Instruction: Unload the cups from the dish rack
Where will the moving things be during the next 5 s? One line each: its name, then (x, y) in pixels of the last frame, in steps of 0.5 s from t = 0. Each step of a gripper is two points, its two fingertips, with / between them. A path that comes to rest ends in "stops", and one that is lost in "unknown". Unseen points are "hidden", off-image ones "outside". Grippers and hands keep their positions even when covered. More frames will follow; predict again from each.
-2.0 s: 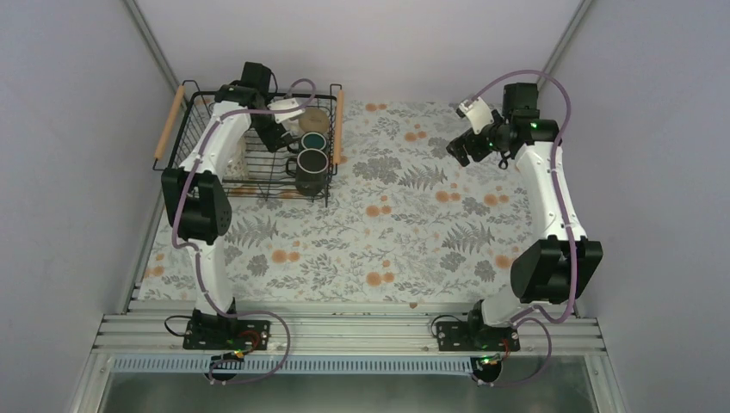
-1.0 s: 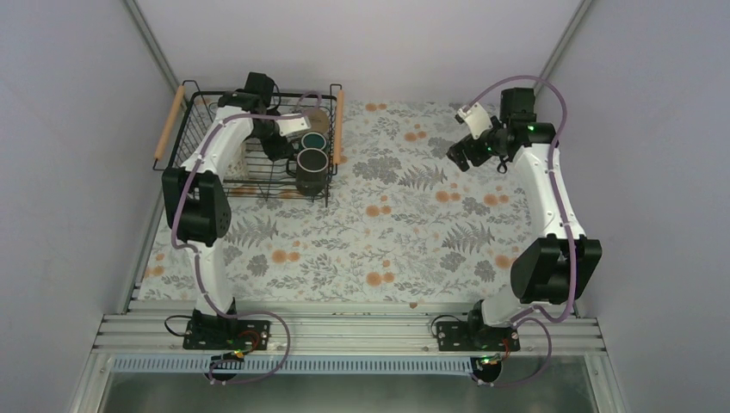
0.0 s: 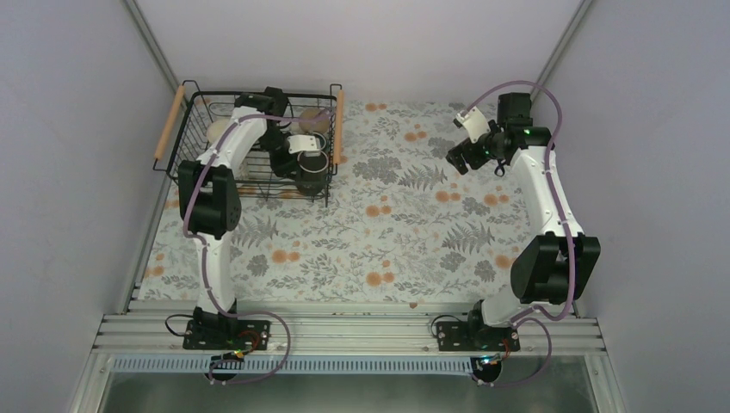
black mug: (310, 172) (312, 171) (309, 159) (313, 111) (357, 88) (388, 114) (397, 121) (398, 123) (399, 127) (412, 140) (459, 161)
robot's left gripper: (297, 164)/(299, 179) (296, 170)/(296, 173) (290, 162)/(291, 165) (291, 113)/(293, 117) (343, 99)/(343, 102) (370, 125)/(369, 128) (380, 135)/(379, 137) (384, 139)/(383, 141) (392, 136)/(385, 155) (337, 96)/(346, 125) (281, 84)/(303, 115)
robot's right gripper: (448, 159)/(475, 138) (448, 158)/(475, 138) (445, 156)/(473, 136) (432, 144)/(462, 122) (417, 143)/(450, 111) (416, 131)/(452, 101) (413, 133)/(444, 105) (419, 122)/(423, 118) (421, 121)/(424, 118) (428, 133)/(431, 131) (484, 143)/(487, 141)

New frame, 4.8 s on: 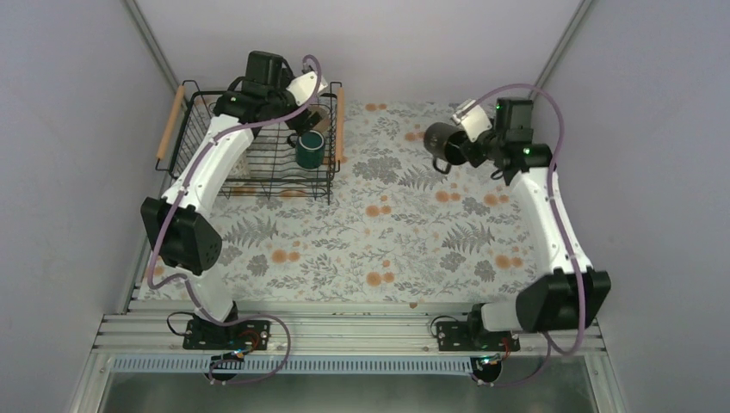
black mug: (446, 145) (486, 193) (498, 210) stops
robot's left gripper: (300, 85)/(322, 117) (265, 104)/(281, 134) (264, 110)/(275, 141) (270, 115)/(279, 146) (285, 117)/(290, 147) (300, 121)/(302, 140) (300, 123)/(301, 145) (292, 131)/(293, 154) (292, 132)/(292, 154) (300, 131)/(300, 151) (299, 142)/(299, 154)
robot's right gripper: (465, 136)/(467, 134) (500, 182)/(502, 180) (512, 199)/(514, 198) (511, 201)/(515, 198) (510, 189)/(526, 178) (482, 167)/(509, 144) (475, 162)/(502, 139) (475, 164)/(503, 141) (471, 164)/(499, 141) (464, 164)/(491, 141) (462, 165)/(488, 144)

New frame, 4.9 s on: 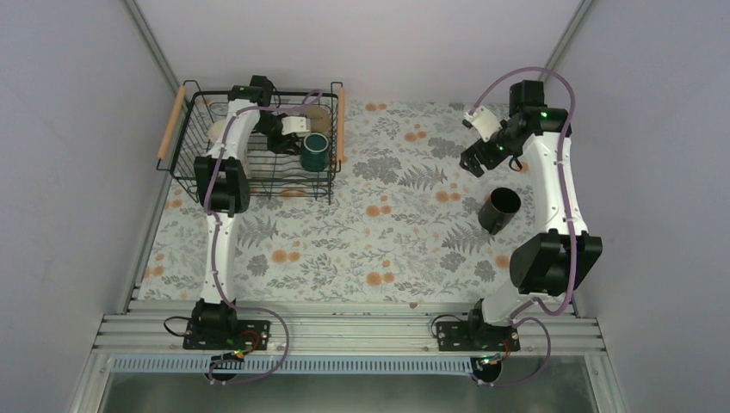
dark green mug: (314, 152) (315, 154) (315, 151) (330, 111) (370, 113) (387, 118) (388, 122) (391, 124) (411, 127) (447, 146) (473, 169)
robot's left gripper: (299, 142)/(299, 154) (300, 149)/(300, 155) (298, 144)/(298, 147) (310, 105)/(310, 109) (358, 117)/(358, 120) (377, 129)/(377, 131) (381, 136)/(380, 137) (385, 137)/(380, 153) (340, 104)/(345, 130) (267, 48)/(294, 81) (239, 50)/(267, 76)
robot's right gripper: (462, 165)/(488, 143) (458, 164)/(485, 142) (450, 162)/(476, 139) (403, 153)/(429, 118) (399, 147)/(427, 113) (403, 132)/(432, 103) (410, 124)/(417, 115) (415, 117)/(418, 114) (436, 116)/(438, 114) (464, 132)/(466, 130) (486, 163)/(488, 162)

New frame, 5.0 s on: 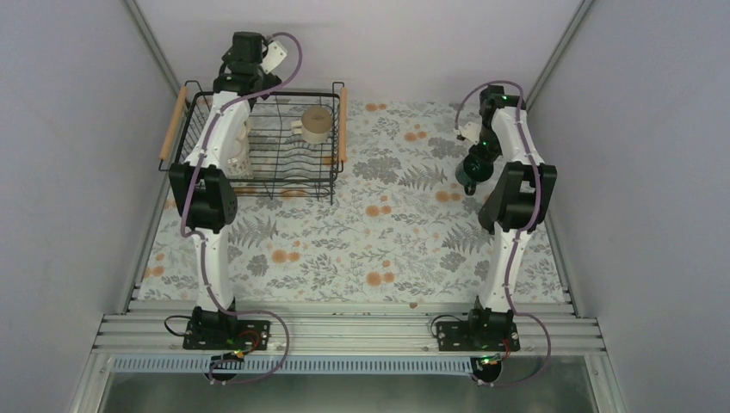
beige mug with brown base: (316, 124) (316, 124) (316, 124) (316, 124) (316, 124) (316, 124) (312, 101) (344, 87) (382, 91) (402, 101) (409, 109)
robot's left gripper: (239, 51)/(267, 77) (246, 68)/(271, 95) (258, 85)/(281, 111) (275, 99)/(291, 125) (290, 117)/(300, 140) (300, 127)/(301, 130) (288, 123)/(290, 126) (319, 71)/(321, 75) (365, 112)/(364, 112) (381, 113)/(380, 113) (392, 125)/(391, 124)
robot's right gripper: (487, 163)/(488, 162) (493, 165)/(496, 163) (489, 162)/(504, 149) (490, 138)/(521, 116) (475, 145)/(506, 123) (471, 150)/(501, 127) (447, 137)/(479, 109) (419, 129)/(453, 92) (404, 128)/(435, 91) (403, 124)/(436, 89) (421, 101)/(430, 92)

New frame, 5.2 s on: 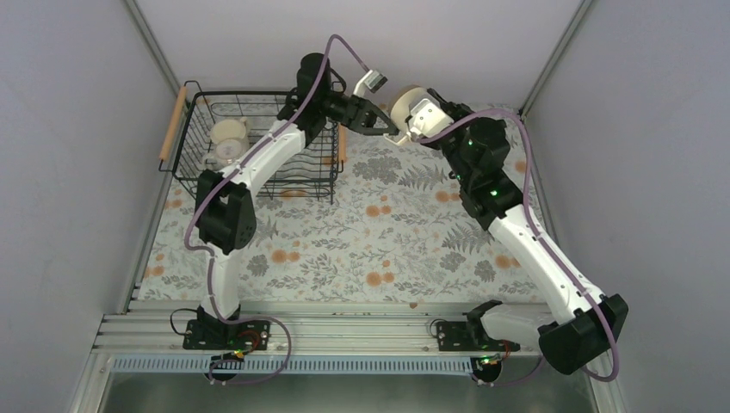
beige mug with brown base: (411, 112) (412, 112) (399, 142) (418, 169) (428, 195) (434, 205) stops
plain cream mug: (229, 136) (229, 136) (229, 136) (229, 136) (229, 136) (234, 137) (244, 138) (249, 139) (254, 141) stops
robot's left gripper: (397, 131)/(393, 129) (335, 82)/(326, 87) outside/(237, 10) (178, 45)/(216, 56) (188, 72)/(219, 92) (219, 105)/(243, 126) (232, 102)/(254, 125) (238, 106)/(259, 128) (250, 109)/(270, 131) (259, 112)/(280, 134) (269, 123)/(284, 140)
robot's right gripper: (425, 95)/(428, 92) (430, 92)/(433, 89) (412, 120)/(413, 117) (421, 158)/(422, 155) (432, 191)/(433, 188) (442, 198)/(444, 194) (440, 207)/(448, 192) (440, 202)/(450, 184) stops

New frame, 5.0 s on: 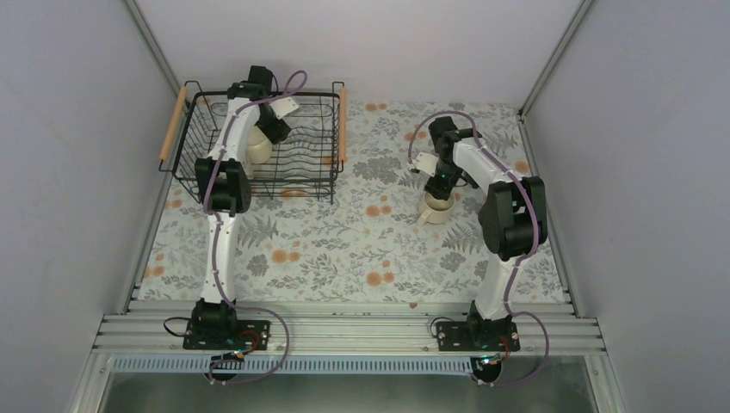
plain cream mug: (254, 145) (249, 149) (246, 150) (244, 151) (247, 151) (290, 123) (339, 96) (377, 112) (383, 116) (390, 119) (394, 120)
white patterned mug: (232, 159) (225, 161) (220, 162) stops
robot's left gripper: (270, 124)/(285, 140) (276, 137)/(281, 142) (271, 139)/(281, 153) (262, 137)/(267, 146) (262, 136)/(264, 140) (299, 101)/(301, 106) (337, 75)/(339, 80) (372, 85)/(372, 91) (378, 88)/(378, 94) (386, 91)/(386, 97) (352, 67)/(358, 105)
robot's right gripper: (437, 197)/(447, 179) (437, 198)/(447, 181) (438, 203)/(447, 186) (437, 206)/(446, 189) (435, 206)/(445, 190) (420, 192)/(435, 165) (401, 164)/(410, 133) (398, 155)/(403, 118) (396, 158)/(400, 122) (390, 143)/(390, 131) (397, 145)/(397, 143)

